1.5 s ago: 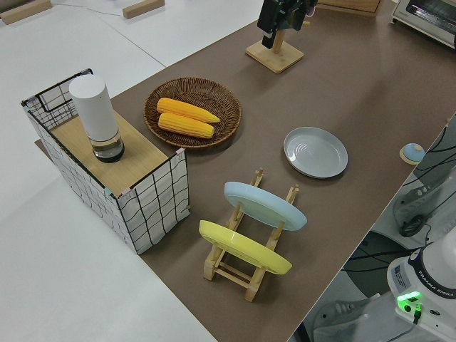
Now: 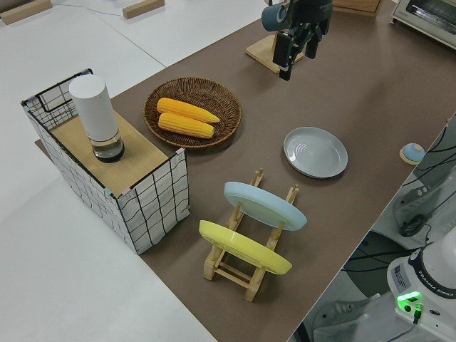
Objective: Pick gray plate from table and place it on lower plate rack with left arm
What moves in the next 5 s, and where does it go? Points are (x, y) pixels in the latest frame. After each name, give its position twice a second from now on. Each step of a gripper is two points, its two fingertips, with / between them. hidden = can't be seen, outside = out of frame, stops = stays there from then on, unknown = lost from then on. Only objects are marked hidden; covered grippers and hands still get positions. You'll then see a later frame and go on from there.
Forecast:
gray plate: (316, 152) (316, 152) (316, 152) (316, 152) (316, 152) (316, 152) (316, 151) (317, 149) (318, 147) (321, 142) (325, 136)
black robot gripper: (284, 79)/(310, 58) (290, 107)/(314, 86) (296, 136)/(318, 115) (301, 159)/(321, 139) (298, 166)/(317, 145) (294, 172)/(313, 151) (294, 174)/(309, 156) (295, 172)/(305, 160) (296, 169)/(300, 164) (298, 164)/(301, 160) (301, 158)/(304, 154)

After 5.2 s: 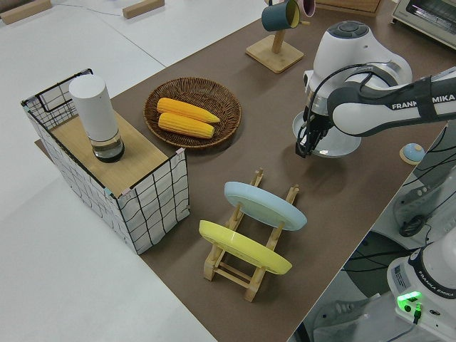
gray plate: (326, 133) (330, 116) (334, 100) (337, 85) (324, 97) (318, 111) (313, 126) (302, 145) (291, 163) (285, 166) (283, 169)
black robot gripper: (302, 155)/(305, 151) (307, 137)/(310, 132) (311, 118)/(314, 114) (315, 101)/(318, 96) (307, 101)/(310, 97) (307, 110)/(309, 107) (308, 121)/(309, 118) (301, 138)/(302, 137) (295, 155)/(296, 156) (292, 157)/(293, 159) (291, 160)/(291, 162)

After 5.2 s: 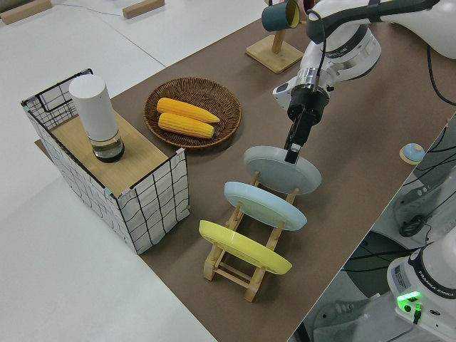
black robot gripper: (290, 162)/(291, 163) (289, 165)/(289, 167) (292, 158)/(286, 171) (289, 136)/(282, 156) (294, 112)/(291, 126) (303, 87)/(306, 91) (311, 63)/(321, 56) (301, 36)/(312, 26) (296, 30)/(310, 18) (295, 33)/(312, 20) (294, 37)/(314, 22)

